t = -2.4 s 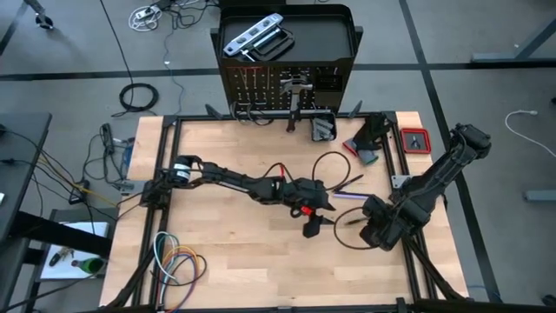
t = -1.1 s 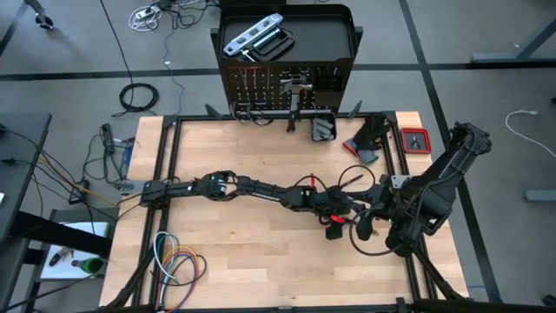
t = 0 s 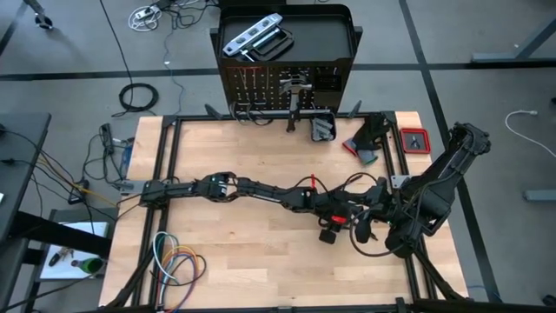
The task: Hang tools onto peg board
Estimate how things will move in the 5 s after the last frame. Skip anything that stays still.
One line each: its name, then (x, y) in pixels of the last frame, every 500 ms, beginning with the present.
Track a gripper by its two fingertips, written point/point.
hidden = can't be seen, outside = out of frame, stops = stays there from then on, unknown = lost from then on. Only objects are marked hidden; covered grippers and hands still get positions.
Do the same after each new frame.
black pen with gold tip: (364, 229) (361, 229) (355, 226) (355, 225) (357, 226) (357, 229) (348, 223) (337, 216) (329, 211) (324, 208) (324, 208)
robot's left gripper: (353, 221)/(350, 228) (341, 223)/(340, 225) (334, 218)/(333, 219) (350, 216)/(346, 229) (343, 219)/(340, 228) (343, 223)/(343, 224) (325, 209)/(325, 209) (312, 206)/(312, 207) (305, 202)/(305, 202) (302, 203)/(302, 203) (304, 199)/(303, 204)
robot's right gripper: (342, 203)/(345, 197) (341, 205)/(343, 199) (340, 204)/(343, 197) (338, 206)/(341, 199) (337, 207)/(340, 201) (336, 208)/(339, 201) (336, 209)/(338, 202) (338, 216)/(340, 208) (348, 219)/(349, 213) (340, 217)/(342, 211) (340, 203)/(342, 199)

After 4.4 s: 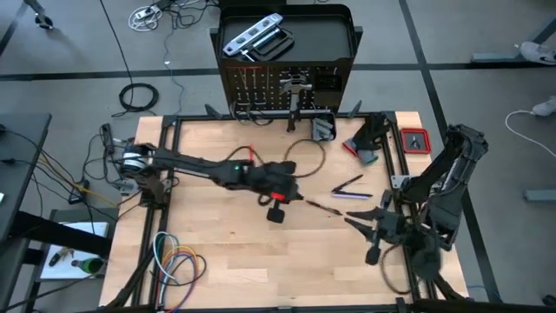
black pen with gold tip: (324, 208) (324, 208) (324, 208) (324, 208) (325, 206) (326, 202) (327, 203) (328, 205) (330, 205) (333, 197) (336, 185)
robot's left gripper: (302, 200)/(302, 200) (304, 204)/(303, 206) (307, 193)/(307, 201) (309, 194)/(309, 202) (309, 196)/(309, 204) (311, 195)/(310, 202) (317, 194)/(316, 201) (317, 190)/(315, 198) (315, 194)/(315, 195) (313, 192)/(312, 193) (318, 181)/(318, 182)
robot's right gripper: (345, 218)/(347, 213) (330, 210)/(332, 206) (347, 207)/(349, 204) (340, 215)/(341, 212) (341, 216)/(342, 215) (341, 216)/(342, 215) (341, 216)/(342, 215) (339, 216)/(340, 215) (338, 216)/(339, 214) (333, 216)/(338, 206) (336, 220)/(340, 209)

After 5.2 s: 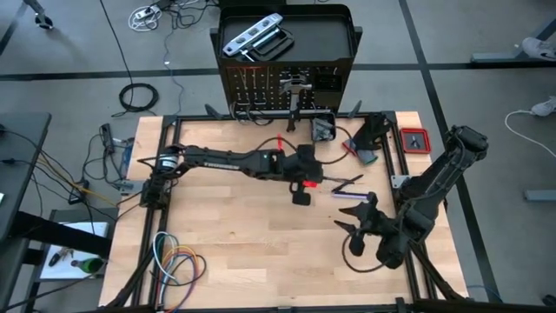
black pen with gold tip: (337, 180) (342, 174) (321, 177) (321, 178) (320, 179) (319, 177) (321, 165) (332, 139) (339, 101) (335, 88) (329, 86)
robot's left gripper: (320, 174)/(320, 176) (327, 171)/(327, 173) (313, 175)/(314, 177) (312, 181)/(312, 183) (311, 179)/(312, 182) (308, 172)/(310, 176) (297, 164)/(305, 177) (300, 188)/(305, 203) (293, 212)/(295, 226) (287, 210)/(289, 224) (287, 198)/(289, 212)
robot's right gripper: (336, 221)/(340, 210) (338, 205)/(345, 194) (330, 191)/(339, 180) (323, 186)/(331, 172) (316, 178)/(320, 170) (316, 174)/(317, 171) (315, 165)/(316, 163) (328, 130)/(329, 128) (331, 91)/(333, 90) (332, 79)/(334, 78) (326, 87)/(339, 78)

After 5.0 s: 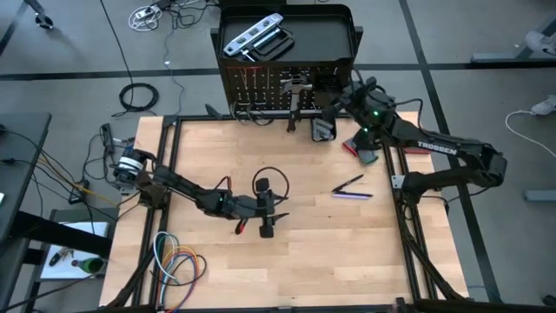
light purple pen: (350, 197) (350, 197) (350, 197) (350, 197) (350, 197) (343, 188) (312, 177) (293, 180) (294, 188) (299, 187) (301, 185)
dark blue pen: (354, 194) (354, 194) (354, 194) (354, 194) (354, 194) (350, 183) (346, 176) stops
robot's left gripper: (287, 198)/(289, 212) (290, 188)/(292, 202) (288, 191)/(290, 204) (288, 203)/(289, 217) (291, 205)/(291, 218) (290, 203)/(291, 216) (291, 201)/(292, 215) (294, 189)/(296, 203) (311, 188)/(311, 191) stops
robot's right gripper: (326, 87)/(339, 78) (341, 103)/(353, 93) (346, 189)/(352, 179) (352, 201)/(356, 190) (340, 201)/(343, 191) (326, 189)/(327, 187) (295, 171)/(296, 169) (279, 185)/(279, 182) (283, 189)/(283, 184) (293, 193)/(294, 182) (294, 190)/(297, 180)

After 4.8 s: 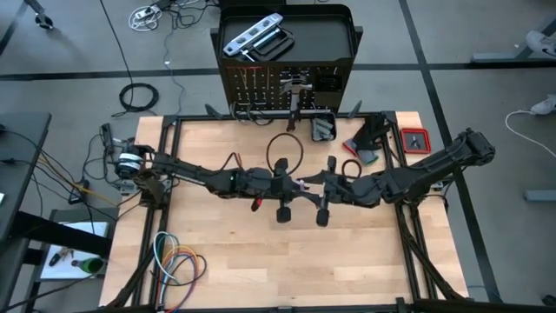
light purple pen: (301, 186) (301, 184) (304, 184) (327, 143) (325, 104) (328, 89) stops
robot's left gripper: (309, 190)/(309, 192) (307, 191)/(308, 193) (307, 187)/(307, 195) (297, 171)/(300, 185) (294, 171)/(297, 184) (294, 169)/(296, 182) (294, 170)/(296, 183) (290, 180)/(291, 192) (291, 167)/(294, 180) (312, 176)/(313, 185) (320, 185)/(319, 195)
robot's right gripper: (296, 191)/(298, 180) (296, 185)/(299, 177) (298, 183)/(299, 180) (321, 140)/(323, 137) (317, 106)/(319, 103) (323, 84)/(326, 80) (323, 88)/(334, 76) (337, 134)/(348, 123) (335, 188)/(340, 178) (350, 199)/(355, 193) (363, 204)/(367, 199)

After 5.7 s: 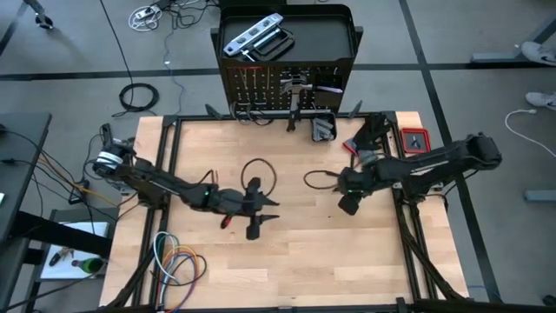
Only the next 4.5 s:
black pen: (349, 185) (349, 185) (349, 185) (338, 190) (314, 179) (320, 142) (327, 106) (331, 83) hidden hidden
robot's left gripper: (279, 206)/(279, 216) (266, 197)/(266, 208) (264, 199)/(264, 209) (264, 198)/(265, 208) stops
robot's right gripper: (347, 197)/(351, 192) (343, 194)/(345, 187) (344, 194)/(345, 185) (333, 192)/(333, 191) (307, 181)/(307, 179) (308, 132)/(309, 129) (315, 93)/(316, 91) (316, 91)/(323, 79) (325, 117)/(336, 99) (337, 185)/(342, 172)

